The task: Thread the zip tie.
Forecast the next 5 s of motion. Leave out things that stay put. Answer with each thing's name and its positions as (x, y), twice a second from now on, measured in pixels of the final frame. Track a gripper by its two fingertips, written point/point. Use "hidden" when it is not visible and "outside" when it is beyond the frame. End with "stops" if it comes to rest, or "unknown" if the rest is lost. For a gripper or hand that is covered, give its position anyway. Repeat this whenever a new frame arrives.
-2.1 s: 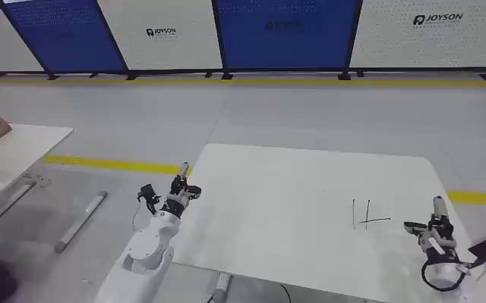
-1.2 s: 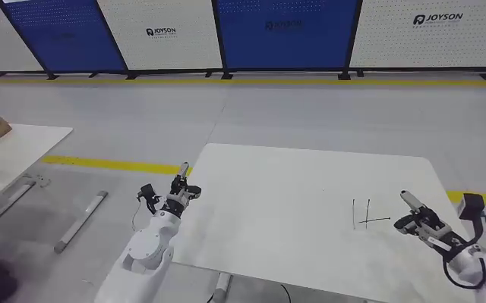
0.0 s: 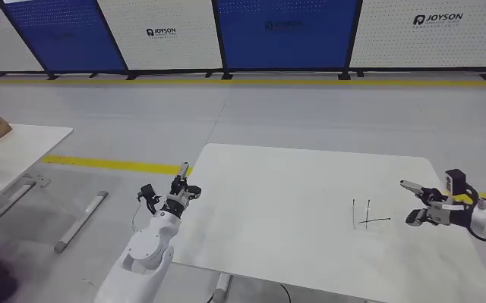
robot's right gripper: (402, 182)/(407, 219) (399, 184)/(404, 222) (389, 197)/(402, 225) (390, 207)/(411, 231) (385, 212)/(404, 228) (378, 211)/(399, 228) (377, 210)/(397, 227) (379, 211)/(391, 223) (381, 214)/(390, 222) (385, 218)/(386, 219) (387, 217)/(387, 217)

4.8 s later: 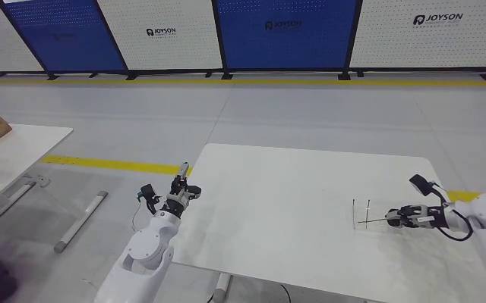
black zip tie: (374, 220) (362, 214) (350, 208) (339, 201) (334, 197) (323, 184) (317, 184) (301, 190) (295, 194) stops
robot's left gripper: (195, 187)/(185, 161) (195, 187)/(185, 161) (195, 187)/(185, 161) (195, 187)/(185, 161) (196, 182)/(187, 157) (243, 185)/(248, 166) (254, 197)/(266, 181) (279, 212)/(295, 196) (290, 206)/(300, 181) (291, 200)/(295, 172) (291, 200)/(297, 174)
robot's right gripper: (385, 218)/(385, 218) (390, 207)/(390, 208) (390, 219)/(390, 219) (352, 199)/(352, 200) (347, 194)/(347, 194) (336, 184)/(336, 184) (329, 184)/(329, 184) (312, 189)/(312, 189) (304, 193)/(304, 193) stops

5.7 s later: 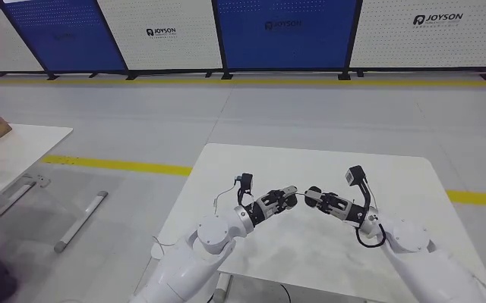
black zip tie: (295, 194) (295, 194) (295, 194) (295, 194) (291, 193) (286, 190) (279, 188) (265, 189) (255, 188) (248, 185) (250, 191)
robot's left gripper: (294, 194)/(297, 185) (298, 192)/(298, 192) (292, 201)/(297, 181) (296, 190)/(296, 187) (297, 190)/(297, 190) (289, 187)/(289, 186) (289, 187)/(289, 187) (266, 187)/(267, 187) (268, 185)/(268, 185) (250, 179)/(250, 179) (256, 184)/(256, 184)
robot's right gripper: (304, 193)/(304, 193) (304, 193)/(304, 193) (303, 193)/(303, 194) (303, 193)/(303, 193) (302, 194)/(302, 197) (327, 182)/(321, 205) stops

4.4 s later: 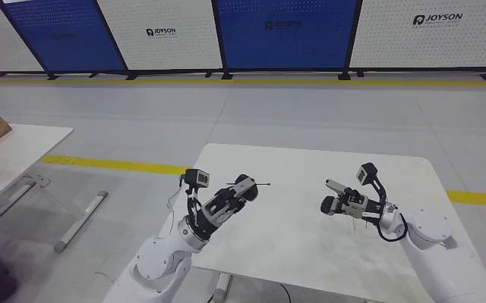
black zip tie: (248, 184) (248, 189) (259, 201) (257, 191) (255, 180) (254, 181) (265, 189) (270, 199) (279, 199) stops
robot's left gripper: (254, 178)/(254, 178) (253, 183)/(253, 183) (265, 197)/(265, 197) (269, 197)/(269, 197) (263, 178)/(263, 177) (255, 175)/(255, 175) (271, 184)/(271, 183) (277, 195)/(277, 194) (285, 194)/(285, 194) stops
robot's right gripper: (327, 182)/(321, 205) (327, 182)/(321, 205) (327, 182)/(321, 205) (327, 182)/(321, 205) (327, 182)/(321, 205) (327, 182)/(321, 205) (327, 182)/(321, 205) (327, 182)/(321, 205) (327, 182)/(321, 205) (342, 186)/(356, 201) (345, 185)/(367, 198)

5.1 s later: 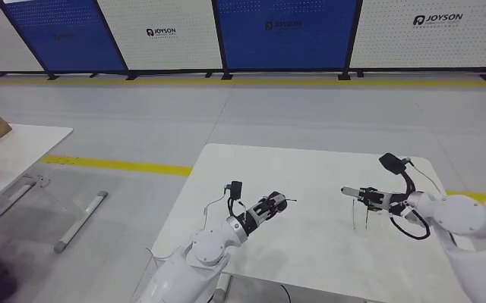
robot's right gripper: (342, 190)/(368, 201) (348, 192)/(386, 202) (350, 200)/(391, 207) (345, 199)/(387, 207) (344, 205)/(385, 210) (347, 205)/(386, 211) (356, 214)/(381, 218) (360, 216)/(377, 219) stops

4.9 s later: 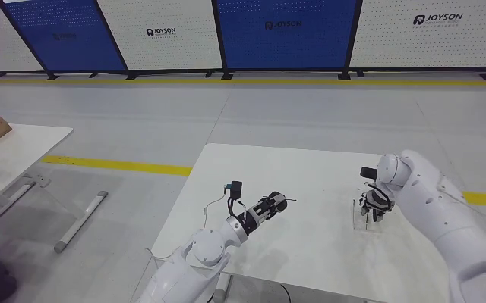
black zip tie: (368, 214) (368, 212) (365, 204) (358, 194) (365, 201) (344, 194) (325, 196) (320, 191) (320, 189) stops
robot's right gripper: (360, 215)/(374, 218) (366, 217)/(367, 218) (363, 208)/(363, 208) (357, 195)/(357, 195) (367, 204)/(367, 204) (345, 193)/(345, 193) (322, 197)/(323, 197) (316, 189)/(316, 189) stops

